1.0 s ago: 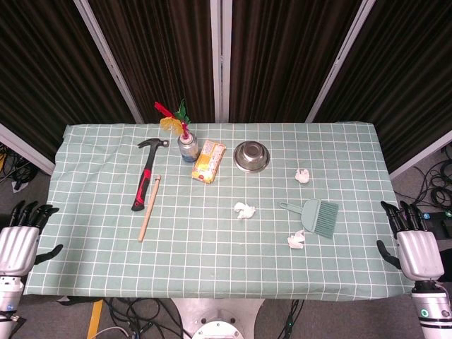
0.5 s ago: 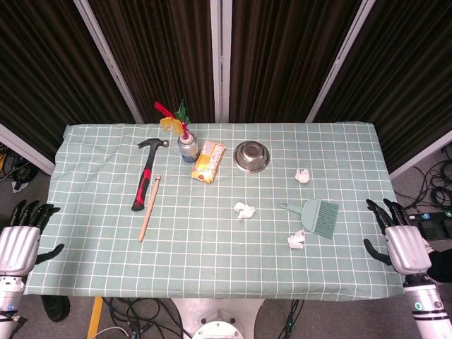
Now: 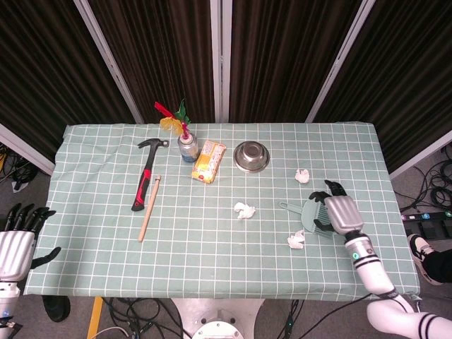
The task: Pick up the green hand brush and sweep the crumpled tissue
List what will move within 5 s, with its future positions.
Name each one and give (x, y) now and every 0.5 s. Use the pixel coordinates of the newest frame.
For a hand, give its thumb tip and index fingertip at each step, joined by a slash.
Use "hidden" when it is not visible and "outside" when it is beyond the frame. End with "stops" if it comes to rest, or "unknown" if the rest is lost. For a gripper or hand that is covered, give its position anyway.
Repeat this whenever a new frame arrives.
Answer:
green hand brush: (315, 215) (315, 215) (315, 215) (314, 215) (315, 204) (311, 186) (291, 185) (275, 190) (279, 185) (278, 188) (255, 198)
right robot hand: (316, 222)/(309, 198) (294, 213)/(290, 196) (293, 213)/(288, 199) (290, 213)/(286, 201) (291, 205)/(287, 194) (289, 188)/(284, 178) (271, 185)/(266, 175) (256, 190)/(251, 179) (261, 184)/(256, 173) (261, 185)/(256, 174) (239, 199)/(234, 187)

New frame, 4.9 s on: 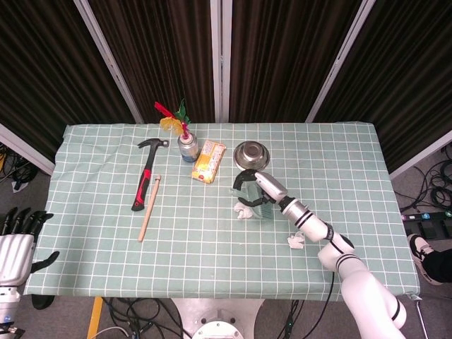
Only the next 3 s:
green hand brush: (256, 198) (254, 198) (291, 219) (303, 236) (275, 219) (253, 205) (266, 193)
crumpled white tissue: (297, 240) (297, 240) (297, 240) (297, 240) hidden (254, 217) (255, 217)
right robot hand: (239, 198)/(234, 187) (240, 201)/(235, 188) (275, 217)/(272, 206) (288, 231)/(287, 219) (259, 214)/(259, 202) (237, 200)/(236, 188) (252, 190)/(250, 178)

